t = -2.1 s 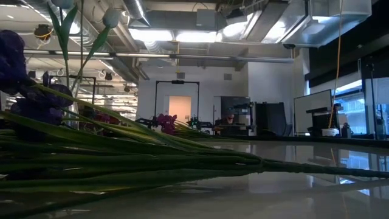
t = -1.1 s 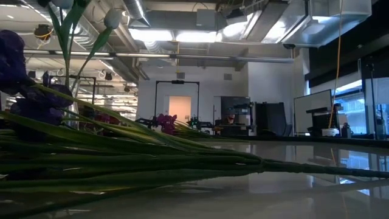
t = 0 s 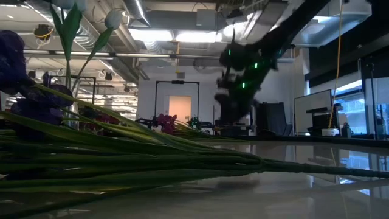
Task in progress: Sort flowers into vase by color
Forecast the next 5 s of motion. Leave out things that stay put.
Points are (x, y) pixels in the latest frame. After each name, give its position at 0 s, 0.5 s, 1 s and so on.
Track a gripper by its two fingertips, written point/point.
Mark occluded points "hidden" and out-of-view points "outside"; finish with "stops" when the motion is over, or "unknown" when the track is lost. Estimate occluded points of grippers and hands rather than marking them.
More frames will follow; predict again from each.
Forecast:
magenta flower with green stem: (190, 131) (190, 131) (208, 128) (201, 134) (199, 134) (213, 134) (227, 134) (236, 134) stops
white tulip: (182, 135) (182, 135) (188, 135) hidden hidden hidden hidden hidden hidden hidden (210, 4)
robot's left gripper: (67, 8)/(68, 4) (68, 17)/(69, 15) (68, 17)/(69, 15) (68, 16)/(70, 14) (68, 17)/(70, 14) (68, 17)/(70, 14) (67, 17)/(68, 15) (72, 12)/(73, 8) (74, 11)/(75, 8) outside outside
robot's right gripper: (220, 123)/(229, 122) (232, 143)/(235, 142) (251, 121)/(252, 122) (210, 108)/(216, 107) (201, 144)/(204, 142) (204, 91)/(206, 91) (242, 127)/(246, 126) (209, 130)/(217, 128) (211, 154)/(212, 153) (193, 80)/(193, 80) outside

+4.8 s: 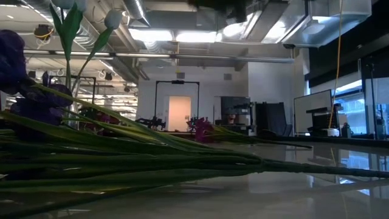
magenta flower with green stem: (236, 134) (236, 134) (236, 134) (236, 134) (236, 134) (236, 134) (236, 134) (236, 134) (236, 134) (236, 134) (235, 109)
white tulip: (210, 4) hidden hidden hidden hidden hidden (82, 30) (80, 36) (70, 44) (65, 50) (63, 52)
robot's left gripper: outside outside outside outside outside outside (91, 11)/(91, 11) (89, 24)/(89, 24) (78, 37)/(79, 36) (40, 18)/(39, 9) outside
robot's right gripper: (190, 2)/(190, 2) outside outside outside outside outside outside outside outside outside (218, 95)/(231, 95)

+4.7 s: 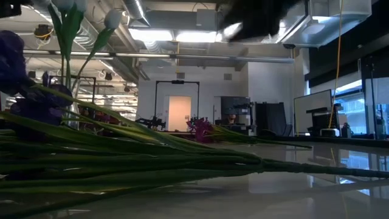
magenta flower with green stem: (236, 134) (235, 93) (235, 51) (234, 9) hidden hidden hidden hidden hidden hidden hidden
robot's left gripper: (32, 4)/outside outside outside outside outside outside outside outside outside outside outside
robot's right gripper: (219, 27)/(228, 40) (225, 127)/(238, 123) (228, 132)/(230, 131) outside outside outside outside outside outside outside outside

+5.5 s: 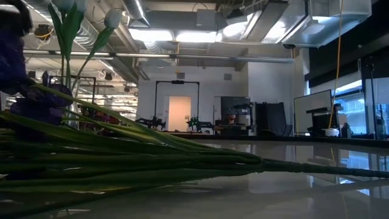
robot's right gripper: outside outside outside outside outside outside outside outside outside outside (180, 72)/(170, 96)

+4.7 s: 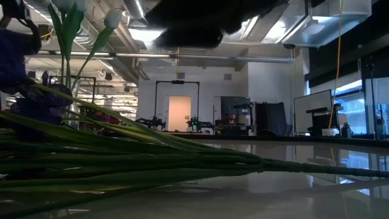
robot's right gripper: (152, 17)/(158, 40) (207, 135)/(184, 137) (182, 158)/(176, 155) outside outside outside outside outside outside outside outside

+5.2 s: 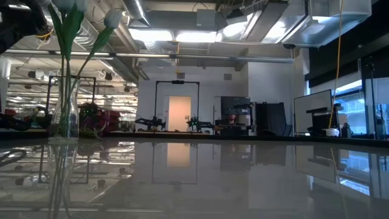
magenta flower with green stem: hidden hidden hidden hidden hidden hidden hidden (20, 21) (11, 25) hidden hidden

